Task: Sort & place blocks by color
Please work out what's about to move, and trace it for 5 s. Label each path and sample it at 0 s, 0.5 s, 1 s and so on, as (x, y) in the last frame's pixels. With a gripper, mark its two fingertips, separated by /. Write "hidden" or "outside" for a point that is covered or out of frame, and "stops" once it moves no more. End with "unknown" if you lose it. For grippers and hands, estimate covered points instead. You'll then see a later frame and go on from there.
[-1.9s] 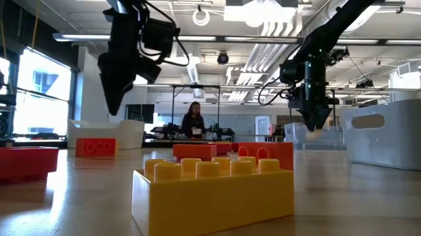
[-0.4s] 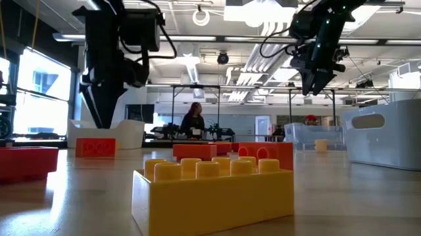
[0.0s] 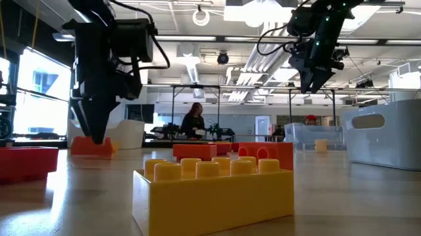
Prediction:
red-orange block: (91, 146) (88, 149) (108, 139) (142, 91) (170, 39) (179, 8) (192, 5) (200, 9) (207, 27) (232, 66) (272, 95)
robot's left gripper: (93, 144)/(99, 145) (78, 158)/(81, 162) (99, 147)/(100, 147) (143, 102)/(141, 92) (170, 51)/(165, 35) (176, 19)/(170, 0) (197, 18)/outside (205, 22)/(200, 5) (208, 46)/(202, 26) (208, 52)/(202, 32) (199, 75)/(196, 58)
robot's right gripper: (303, 94)/(313, 94) (303, 94)/(313, 94) (282, 82)/(289, 87) (259, 46)/(258, 57) (240, 12)/(233, 25) outside/(207, 1) outside/(198, 4) (209, 1)/(205, 5) (213, 29)/(210, 33) (237, 69)/(236, 72) (276, 98)/(275, 98)

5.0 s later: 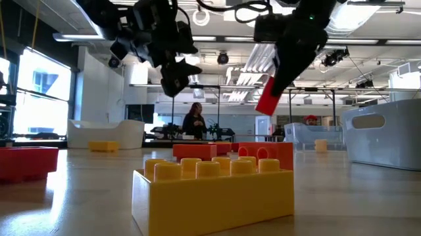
red-orange block: (270, 96) (301, 87) (344, 88) (388, 88) hidden hidden hidden hidden hidden hidden hidden
robot's left gripper: (200, 72)/(197, 56) (182, 105)/(184, 94) (159, 102)/(162, 97) (139, 107)/(141, 106) (122, 113)/(125, 113) (115, 115)/(119, 112) (92, 114)/(95, 108) (46, 108)/(46, 101) outside outside outside
robot's right gripper: (274, 97)/(273, 98) (305, 87)/(305, 87) (345, 77)/(346, 76) (392, 89)/(393, 88) outside (405, 110)/(410, 109) (397, 109)/(402, 107) (355, 70)/(360, 72) (318, 70)/(325, 69) (299, 75)/(306, 73) (296, 79)/(303, 77)

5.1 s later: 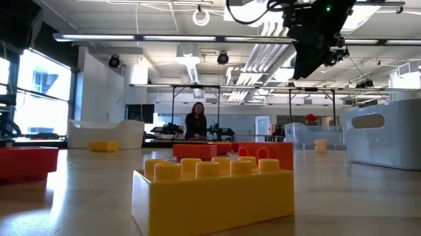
yellow block: hidden hidden hidden hidden (105, 97) (166, 69) (187, 50) (200, 40) (209, 55) (233, 83) (261, 100)
robot's left gripper: outside outside outside (0, 152)/outside (108, 111)/(107, 108) (171, 84)/(170, 81) (198, 62)/(198, 58) (207, 53)/(207, 50) (208, 57)/(208, 53) (198, 75)/(200, 72) (197, 76)/(198, 74)
robot's right gripper: (295, 79)/(303, 78) (295, 79)/(303, 78) (291, 78)/(297, 78) (260, 56)/(263, 63) (240, 60)/(242, 70) (212, 39)/(211, 51) (204, 28)/(203, 40) (201, 31)/(202, 36) (205, 43)/(207, 47) (235, 87)/(237, 87) (261, 100)/(264, 99)

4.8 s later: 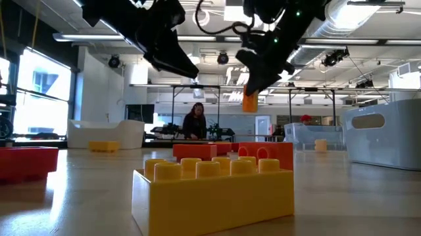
yellow block: (251, 96) (278, 106) (295, 113) (306, 121) (305, 130) (304, 140) (304, 146) stops
robot's left gripper: (197, 77)/(198, 74) (195, 79)/(196, 76) (181, 94)/(184, 90) (174, 98)/(176, 94) (168, 101)/(169, 97) (160, 106)/(162, 102) (146, 114)/(148, 111) stops
robot's right gripper: (247, 95)/(251, 95) (274, 104)/(278, 103) (299, 105)/(303, 103) (303, 123)/(306, 122) (300, 127)/(309, 125) (284, 106)/(293, 105) (261, 91)/(269, 93) (240, 65)/(248, 71) (214, 73)/(221, 79) (202, 105)/(209, 107) (195, 129)/(204, 131)

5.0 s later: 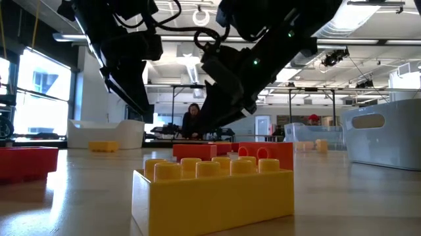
red-orange block: (195, 153) (195, 153) (194, 153) (199, 152) (227, 123) (271, 91) (320, 83) (381, 93) (396, 99) hidden hidden
robot's left gripper: (146, 114)/(149, 111) (147, 114)/(149, 111) (147, 113)/(150, 111) (148, 113)/(150, 111) (148, 113)/(151, 111) (164, 103)/(169, 99) (187, 87)/(194, 81) (191, 86)/(198, 81) (192, 102)/(200, 96) (201, 121)/(210, 115) (212, 133)/(222, 128)
robot's right gripper: (195, 129)/(204, 131) (196, 139)/(205, 140) (198, 159)/(206, 157) (198, 158)/(203, 157) (229, 125)/(234, 124) (275, 90)/(280, 89) (325, 86)/(331, 85) (390, 94)/(397, 91) (415, 98)/outside (412, 99)/outside (396, 97)/(409, 95)

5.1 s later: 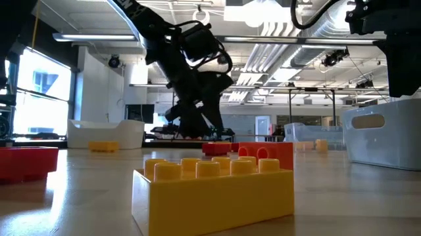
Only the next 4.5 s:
dark red block: (216, 149) (216, 149) (215, 149) (214, 148) (209, 143) (199, 132) (173, 95) (144, 90) (121, 106) (113, 119)
robot's left gripper: (211, 135)/(221, 131) (211, 140)/(221, 138) (211, 144)/(221, 142) (208, 147)/(218, 147) (208, 153)/(213, 154) (196, 134)/(199, 134) (174, 91)/(176, 91) (135, 90)/(138, 91) (115, 108)/(120, 109) (110, 122)/(117, 124)
robot's right gripper: (395, 97)/(407, 95) (391, 97)/(404, 95) (391, 97)/(403, 95) (390, 97)/(403, 95) (389, 97)/(402, 96) (379, 86)/(393, 87) (330, 58)/(339, 66) (291, 38)/(293, 53) (276, 43)/(268, 62) (280, 40)/(263, 58)

